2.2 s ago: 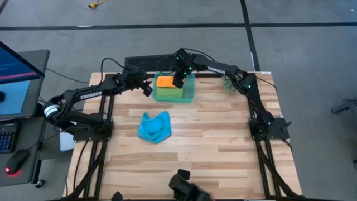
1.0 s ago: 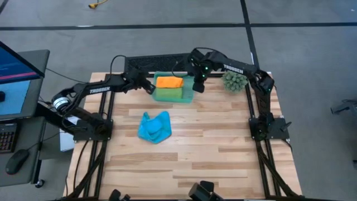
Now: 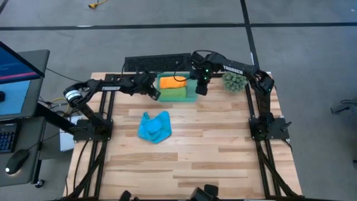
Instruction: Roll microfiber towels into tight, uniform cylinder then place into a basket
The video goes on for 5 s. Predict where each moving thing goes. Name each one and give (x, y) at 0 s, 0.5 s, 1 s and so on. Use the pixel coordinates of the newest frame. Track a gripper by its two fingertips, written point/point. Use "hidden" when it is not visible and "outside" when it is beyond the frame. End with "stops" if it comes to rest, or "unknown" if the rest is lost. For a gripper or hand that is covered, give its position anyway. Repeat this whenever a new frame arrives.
robot's left gripper: (152, 88)/(155, 91) (148, 87)/(151, 90) (147, 109)/(150, 112) (144, 124)/(146, 128) (138, 129)/(140, 133) (134, 129)/(137, 133) (134, 129)/(137, 133) (134, 129)/(137, 133) (134, 129)/(137, 133) (134, 129)/(137, 132) (135, 124)/(140, 128)
robot's right gripper: (199, 88)/(199, 88) (199, 93)/(199, 92) (184, 114)/(184, 113) (170, 129)/(170, 129) (159, 125)/(159, 118) (157, 120)/(159, 112) (156, 125)/(158, 117) (156, 127)/(158, 119) (156, 126)/(156, 123) (155, 123)/(155, 123) (156, 119)/(156, 119)

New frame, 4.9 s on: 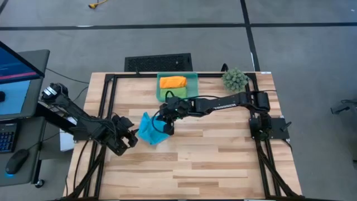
blue microfiber towel: (155, 128) (155, 127) (156, 127) (157, 126) (158, 125) (163, 120) (179, 108) (172, 111) (174, 113) (177, 119) (178, 121)
robot's left gripper: (135, 125)/(139, 129) (144, 120)/(148, 125) (150, 116)/(156, 120) (149, 119)/(153, 122) (148, 117)/(149, 119) (144, 114)/(145, 114) (147, 117)/(147, 117) (151, 120)/(153, 127) (154, 121)/(156, 127) (158, 128)/(159, 136) (159, 130)/(160, 137)
robot's right gripper: (156, 119)/(156, 119) (156, 115)/(156, 115) (156, 114)/(156, 114) (159, 112)/(159, 112) (158, 109)/(158, 109) (168, 102)/(168, 102) (174, 91)/(174, 91) (166, 89)/(166, 89) (168, 91)/(168, 91) (171, 105)/(171, 105) (171, 110)/(171, 109)

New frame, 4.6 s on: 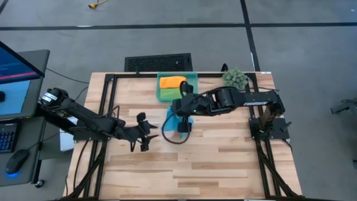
blue microfiber towel: (178, 121) (178, 121) (177, 121) (177, 122) (177, 122) (177, 122) (176, 125) (172, 121) (174, 129) (173, 148) (172, 164)
robot's left gripper: (158, 128)/(159, 135) (159, 128)/(160, 135) (159, 124)/(160, 131) (163, 128)/(164, 135) (165, 128)/(166, 135) (166, 131)/(166, 131) (156, 124)/(156, 124) (141, 103)/(141, 103) (141, 116)/(141, 116) (136, 142)/(136, 142) (128, 158)/(128, 158)
robot's right gripper: (171, 108)/(171, 107) (171, 110)/(171, 109) (171, 110)/(171, 109) (171, 110)/(171, 109) (171, 110)/(171, 109) (171, 110)/(171, 110) (180, 111)/(180, 111) (190, 112)/(190, 112) (193, 124)/(193, 124) (197, 148)/(197, 147) (203, 167)/(203, 167)

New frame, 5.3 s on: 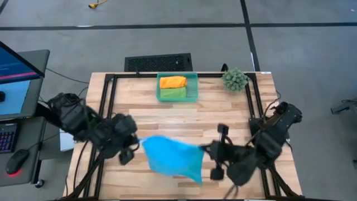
blue microfiber towel: (172, 158) (178, 138) (182, 127) (184, 126) (184, 127) (184, 128) stops
robot's left gripper: (138, 144)/(138, 144) (148, 112)/(148, 112) (151, 102)/(151, 102) (155, 97)/(155, 97) (161, 100)/(161, 100) (157, 108)/(157, 108) (157, 118)/(157, 118) (157, 120)/(157, 120) (154, 122)/(154, 127) (150, 111)/(149, 117) (156, 105)/(157, 110)
robot's right gripper: (199, 151)/(199, 150) (202, 126)/(202, 125) (204, 112)/(204, 112) (209, 111)/(209, 111) (212, 113)/(212, 113) (205, 124)/(205, 124) (202, 137)/(202, 137) (200, 139)/(201, 136) (199, 143)/(203, 135) (212, 128)/(215, 122) (213, 124)/(217, 120)

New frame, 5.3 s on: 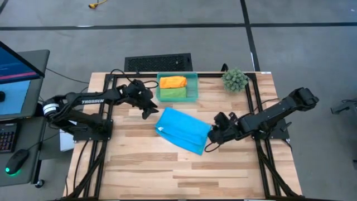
robot's left gripper: (158, 107)/(159, 111) (157, 111)/(158, 115) (157, 112)/(158, 115) (157, 112)/(158, 115) (157, 111)/(158, 115) (156, 111)/(158, 115) (156, 112)/(158, 114) (162, 117)/(162, 122) (165, 126)/(165, 128) (166, 127)/(166, 127) (173, 134)/(173, 134)
robot's right gripper: (212, 126)/(215, 122) (206, 133)/(209, 132) (200, 134)/(203, 132) (197, 139)/(199, 137) (195, 144)/(195, 143) (198, 152)/(198, 151) (200, 163)/(200, 156) (197, 154)/(198, 146) (195, 135)/(198, 128) (195, 128)/(198, 121) (196, 125)/(198, 120)

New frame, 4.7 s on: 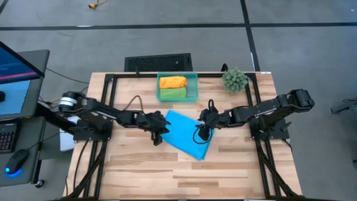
blue microfiber towel: (185, 133) (185, 133) (184, 129) (179, 133) (174, 136) (170, 140) stops
robot's left gripper: (169, 131)/(169, 131) (170, 133)/(170, 133) (167, 122)/(167, 122) (171, 128)/(171, 128) (167, 129)/(167, 129) (165, 135)/(165, 135) (159, 141)/(159, 141) (155, 154)/(155, 154) (146, 152)/(146, 152) (144, 150)/(144, 150) (145, 148)/(145, 148)
robot's right gripper: (195, 126)/(198, 120) (196, 125)/(199, 120) (197, 127)/(200, 122) (201, 134)/(202, 132) (196, 139)/(196, 139) (179, 156)/(179, 156) (178, 158)/(179, 157) (191, 151)/(191, 150) (178, 137)/(178, 136) (179, 133)/(179, 132) (180, 133)/(180, 133)

